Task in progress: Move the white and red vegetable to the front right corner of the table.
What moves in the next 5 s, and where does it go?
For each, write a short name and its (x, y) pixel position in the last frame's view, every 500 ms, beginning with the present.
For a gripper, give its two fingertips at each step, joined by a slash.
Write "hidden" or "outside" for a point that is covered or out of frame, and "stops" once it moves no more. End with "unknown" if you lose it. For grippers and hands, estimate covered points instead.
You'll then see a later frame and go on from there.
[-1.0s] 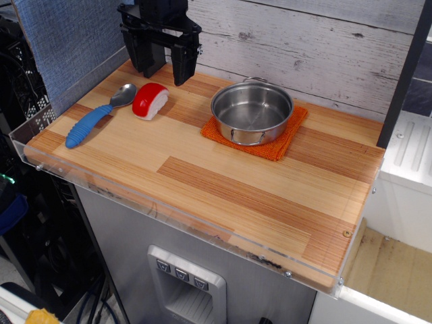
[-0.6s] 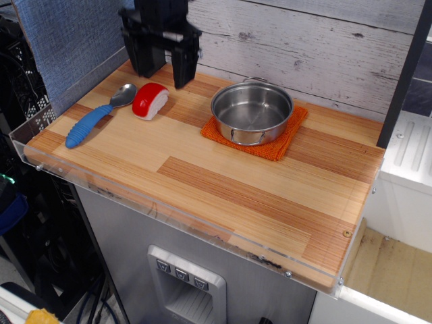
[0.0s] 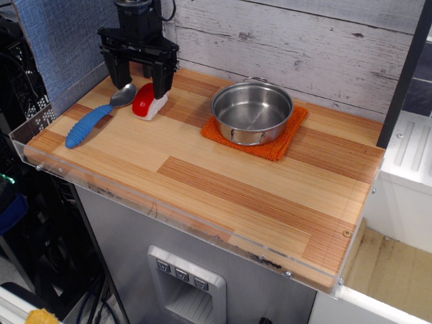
red and white toy food: (150, 101) (149, 101) (149, 101) (144, 97) (140, 82) (195, 80) (261, 144) (267, 173) (271, 191) (274, 201) (277, 202)
black robot gripper: (120, 88)/(159, 99) (122, 91)/(160, 102) (124, 94)/(160, 105) (129, 92)/(154, 100) (124, 76)/(150, 82) (179, 73)/(208, 82) (244, 138)/(278, 153) (249, 168)/(284, 183) (252, 186)/(286, 201) (254, 193)/(290, 210) (244, 178)/(294, 202)

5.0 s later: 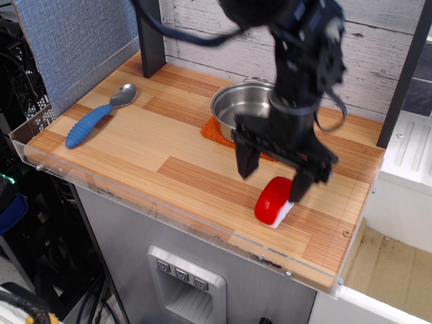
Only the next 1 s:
black robot gripper: (244, 178)/(294, 202) (190, 99)/(236, 112) (149, 69)/(186, 82)

